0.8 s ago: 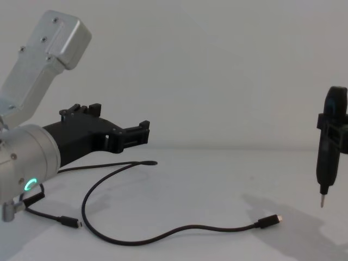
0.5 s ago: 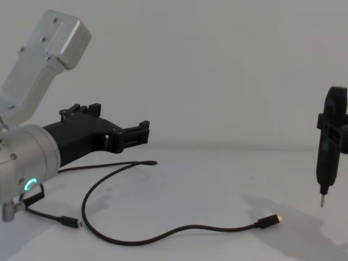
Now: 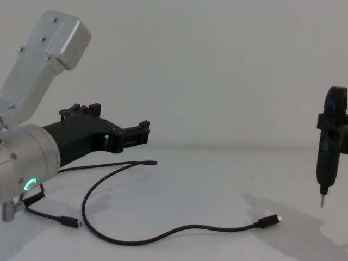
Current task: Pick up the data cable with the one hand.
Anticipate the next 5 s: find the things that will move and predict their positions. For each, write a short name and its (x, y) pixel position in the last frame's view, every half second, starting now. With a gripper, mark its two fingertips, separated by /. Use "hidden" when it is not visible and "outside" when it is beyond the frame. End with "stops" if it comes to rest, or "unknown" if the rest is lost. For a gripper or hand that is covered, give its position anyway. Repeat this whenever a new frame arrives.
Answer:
left gripper: (146, 127)/(97, 109) (164, 125)/(115, 107) (182, 138)/(139, 118) (198, 155)/(162, 131) (205, 186)/(177, 157) (213, 208)/(186, 178) (216, 225)/(187, 196) (218, 233)/(190, 204) (219, 241)/(192, 212) (216, 244)/(196, 219) (208, 237)/(200, 226)

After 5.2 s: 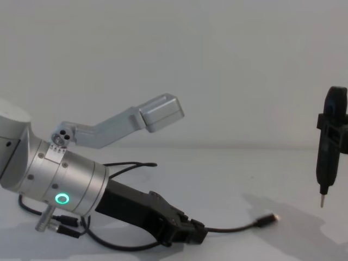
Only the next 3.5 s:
black data cable: (133, 209) (131, 207) (135, 193) (137, 184) (138, 181) stops
black electric screwdriver: (331, 141) (331, 139) (333, 99) (328, 78) (322, 80) (318, 86) (316, 89) (314, 92)
left gripper: (204, 234)/(202, 229) (204, 230)/(202, 226) (214, 205)/(211, 200) (219, 190)/(216, 186) (221, 185)/(218, 181) stops
right gripper: (320, 122)/(330, 119) (321, 119)/(330, 116) (326, 77)/(335, 77) (324, 55)/(332, 56) (317, 56)/(325, 58) (312, 63)/(319, 65) (309, 66)/(317, 69) (307, 69)/(314, 72)

